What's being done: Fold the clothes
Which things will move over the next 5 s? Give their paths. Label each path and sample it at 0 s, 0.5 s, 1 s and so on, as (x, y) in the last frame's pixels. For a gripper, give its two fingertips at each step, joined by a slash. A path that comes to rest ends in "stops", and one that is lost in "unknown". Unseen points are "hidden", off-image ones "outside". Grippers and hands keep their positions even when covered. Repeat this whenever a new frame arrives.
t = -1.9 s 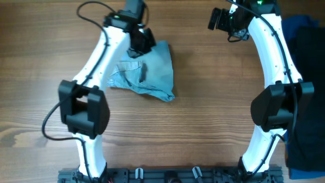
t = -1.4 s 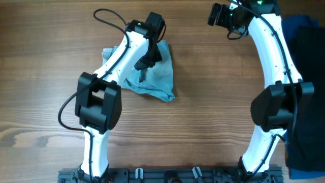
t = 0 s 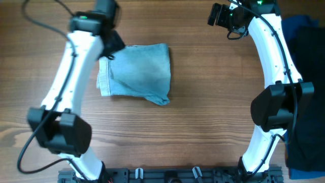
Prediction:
robot's left gripper: (91, 60)/(114, 49) (97, 55)/(107, 51) (98, 56)/(107, 53) (99, 58)/(107, 56) (103, 59)/(103, 59) (97, 60)/(106, 58) (103, 59)/(103, 59) (94, 55)/(103, 53) (101, 60)/(107, 59) (102, 53)/(102, 53) (97, 52)/(106, 51)

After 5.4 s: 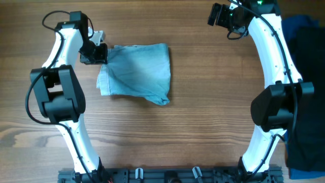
robot's left gripper: (106, 62)/(107, 62) (100, 44)/(102, 44) (104, 54)/(114, 52) (160, 86)/(160, 86) (154, 97)/(154, 97) (147, 82)/(147, 82) (127, 90)/(127, 90) (115, 77)/(115, 77) (107, 79)/(108, 78) (88, 52)/(110, 48) (102, 68)/(119, 67)

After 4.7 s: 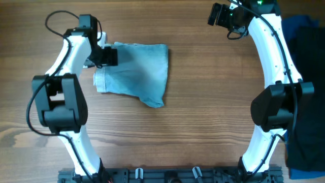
light blue denim shorts: (134, 71) (134, 71) (135, 71) (121, 58) (88, 45) (58, 58) (60, 59) (59, 59) (59, 59) (57, 58) (53, 55)
robot's left gripper: (97, 65)/(117, 64) (102, 68)/(120, 67) (112, 67)/(117, 66) (109, 57)/(110, 57) (51, 40)/(52, 39) (40, 80)/(41, 79) (44, 90)/(51, 69) (45, 67)/(45, 67) (67, 70)/(67, 70) (73, 70)/(73, 70) (74, 59)/(74, 59)

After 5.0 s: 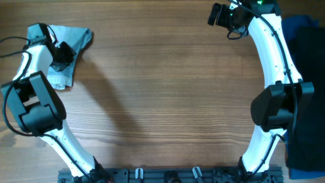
robot's left gripper: (74, 59)/(74, 59) (51, 61)/(51, 61) (45, 79)/(45, 79) (41, 46)/(41, 46) (67, 56)/(67, 55) (64, 52)/(65, 51) (76, 43)/(77, 42) (81, 48)/(82, 48) (75, 21)/(92, 6) stops
robot's right gripper: (209, 19)/(233, 26) (209, 19)/(233, 26) (209, 19)/(233, 26) (209, 19)/(233, 26) (209, 19)/(233, 26) (209, 19)/(233, 26) (209, 19)/(233, 26) (209, 19)/(233, 26) (209, 19)/(233, 26) (209, 19)/(233, 26) (191, 18)/(216, 23)

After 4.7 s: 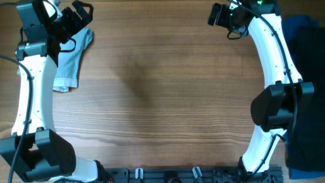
robot's left gripper: (74, 22)/(92, 8) (74, 22)/(91, 8) (74, 22)/(91, 8) (74, 22)/(91, 8) (74, 22)/(91, 8) (74, 22)/(91, 8) (74, 22)/(91, 8) (74, 22)/(91, 8) (75, 25)/(92, 10) (60, 38)/(85, 27) (92, 81)/(113, 80)
robot's right gripper: (209, 19)/(233, 26) (156, 23)/(186, 19) (258, 65)/(300, 55) (245, 90)/(277, 88) (242, 87)/(265, 89) (232, 91)/(259, 90) (230, 93)/(259, 92) stops

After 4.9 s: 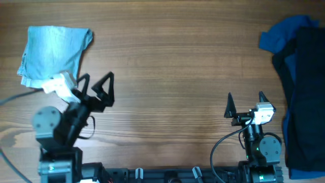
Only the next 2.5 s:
robot's left gripper: (88, 75)/(111, 73) (87, 93)/(108, 90) (79, 99)/(100, 93) (84, 97)/(111, 97) stops

